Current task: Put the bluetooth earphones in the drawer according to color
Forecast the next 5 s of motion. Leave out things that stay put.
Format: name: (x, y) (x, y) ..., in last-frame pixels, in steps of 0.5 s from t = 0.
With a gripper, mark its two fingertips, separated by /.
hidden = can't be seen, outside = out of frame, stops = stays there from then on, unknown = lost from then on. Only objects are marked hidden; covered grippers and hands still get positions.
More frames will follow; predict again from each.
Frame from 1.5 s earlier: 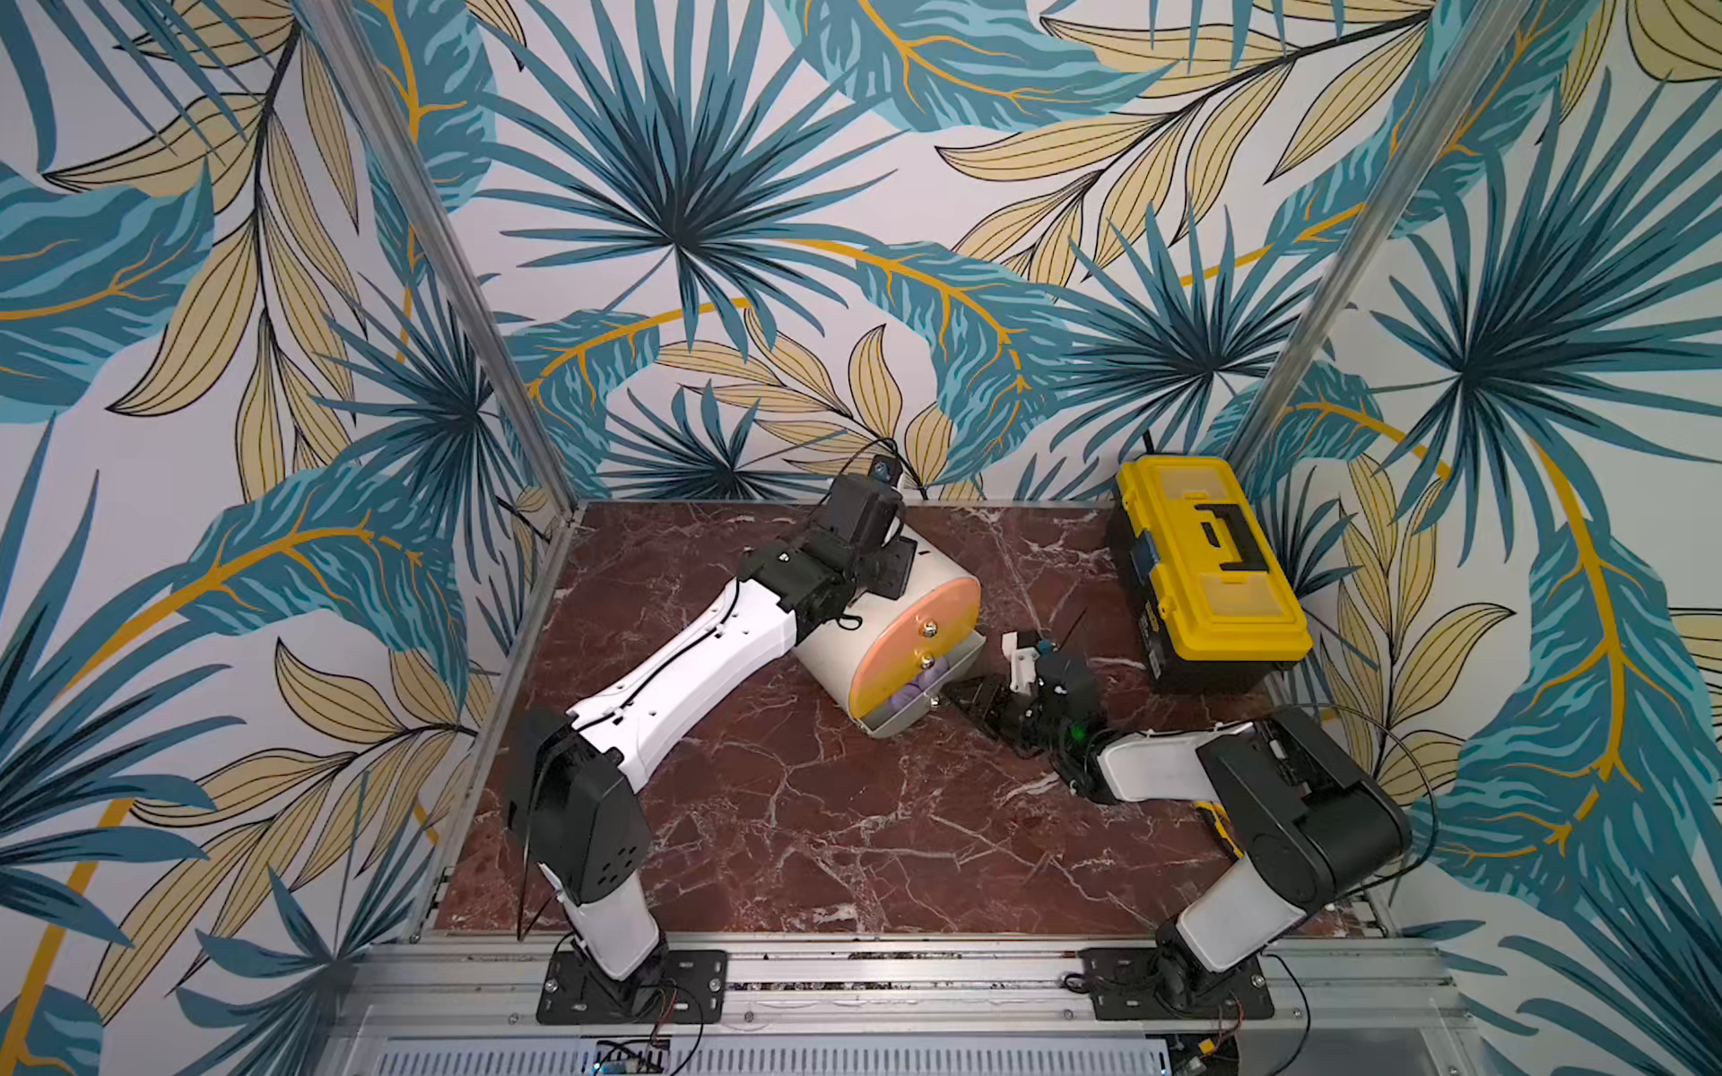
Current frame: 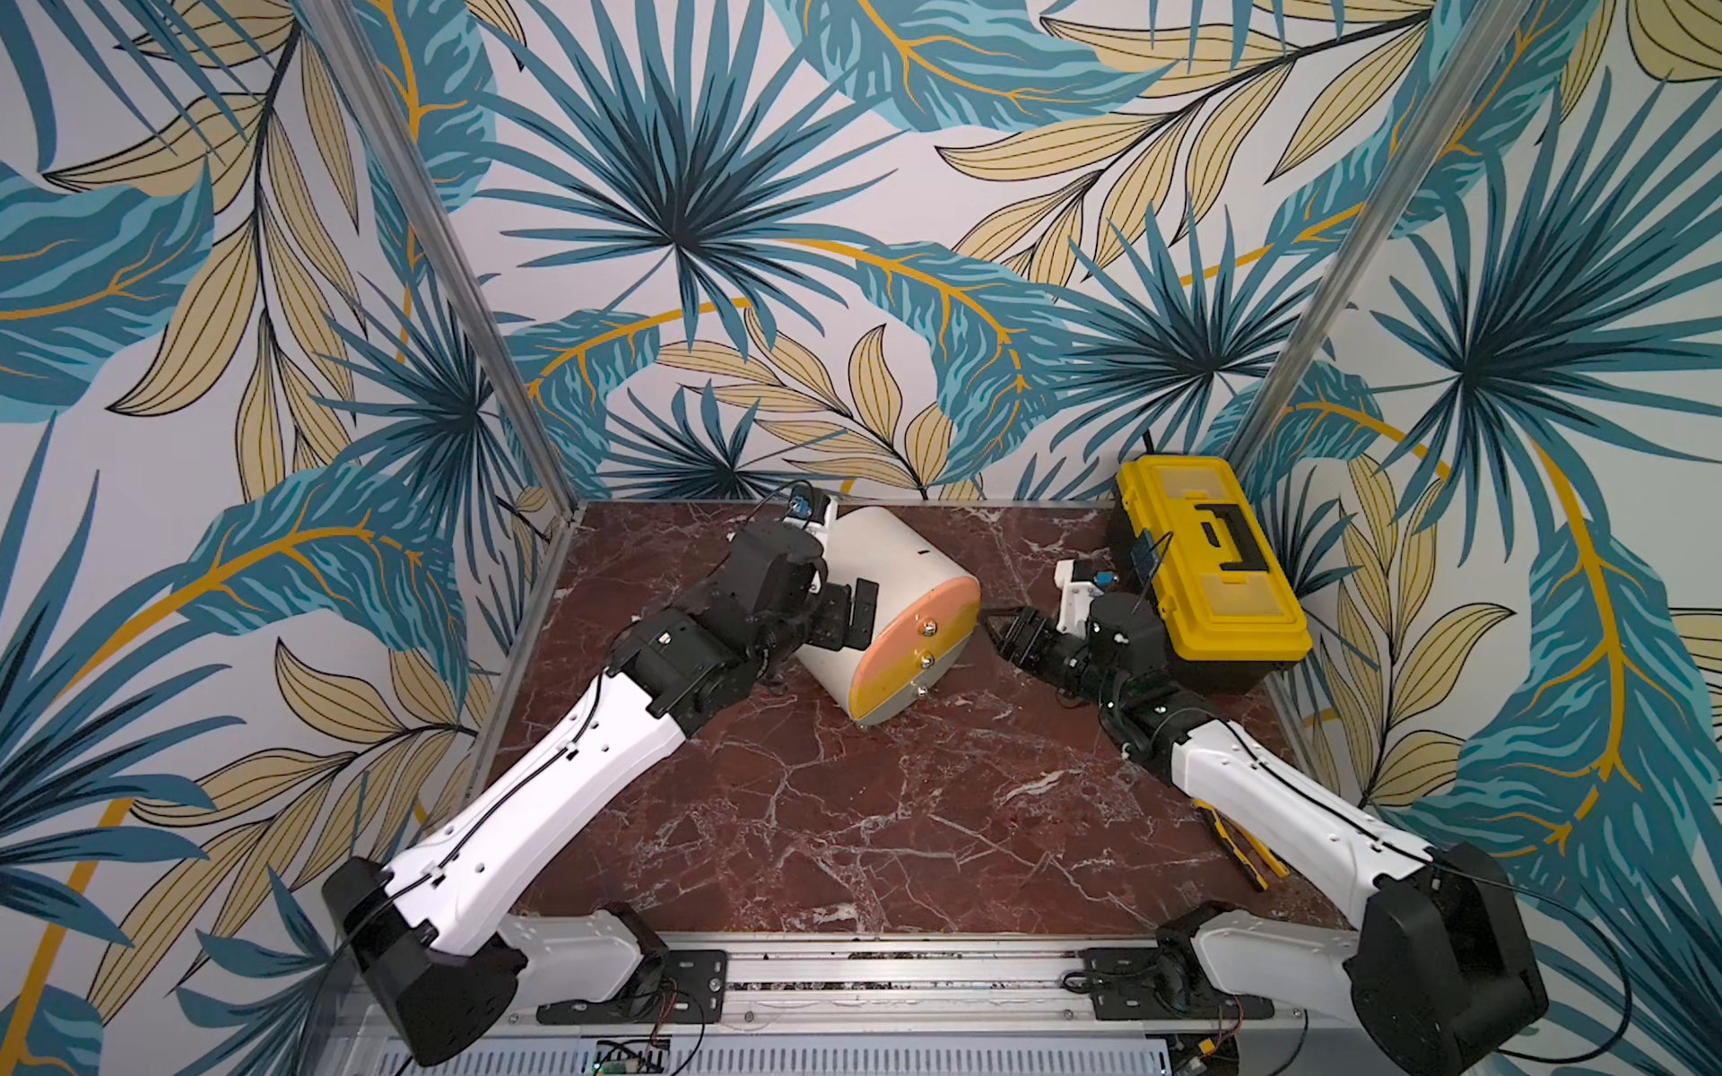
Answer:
round white drawer cabinet: (877, 616) (877, 616) (877, 616) (858, 644) (842, 664) (839, 667) (885, 670) stops
grey drawer: (912, 681) (912, 681) (912, 681) (880, 726) (844, 754) (837, 759) (885, 761) stops
left gripper: (864, 646)/(874, 584) (816, 703)/(819, 647) (778, 698)/(778, 648) (766, 669)/(770, 627) (766, 664)/(778, 622) (770, 670)/(786, 627) (810, 681)/(834, 638) (815, 683)/(837, 640) (758, 754)/(775, 688) (718, 802)/(729, 721) (745, 761)/(743, 694)
right gripper: (995, 646)/(982, 613) (980, 573)/(963, 548) (960, 558)/(939, 536) (951, 610)/(929, 582) (943, 652)/(926, 626) (971, 651)/(950, 621) (979, 654)/(955, 627) (990, 659)/(969, 632) (1051, 711)/(1031, 665) (1098, 751)/(1082, 689) (1084, 742)/(1084, 678)

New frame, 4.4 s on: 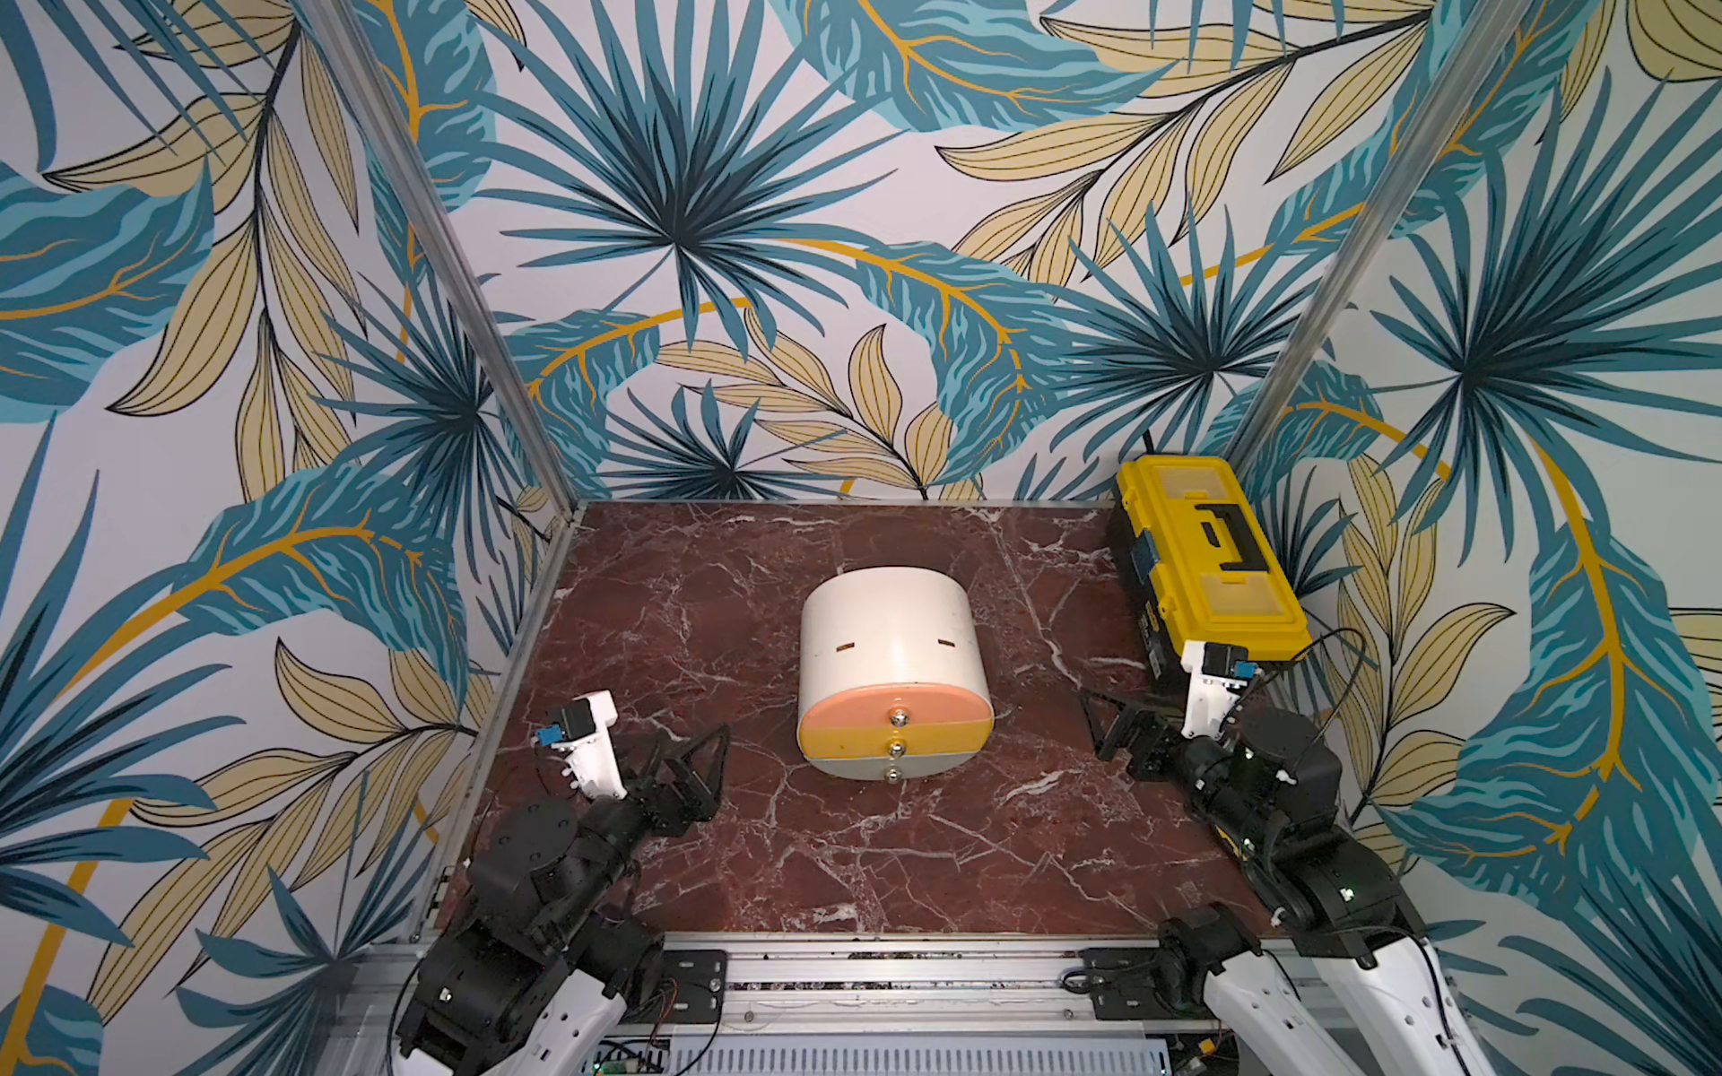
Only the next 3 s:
left gripper: (713, 810)/(727, 726) (740, 769)/(740, 699) (724, 729)/(721, 675) (721, 708)/(720, 661) (732, 709)/(732, 666) stops
right gripper: (1101, 753)/(1082, 691) (1087, 744)/(1084, 680) (1078, 721)/(1084, 669) (1074, 709)/(1082, 663) (1073, 699)/(1080, 662) (1073, 688)/(1077, 649) (1073, 684)/(1076, 643)

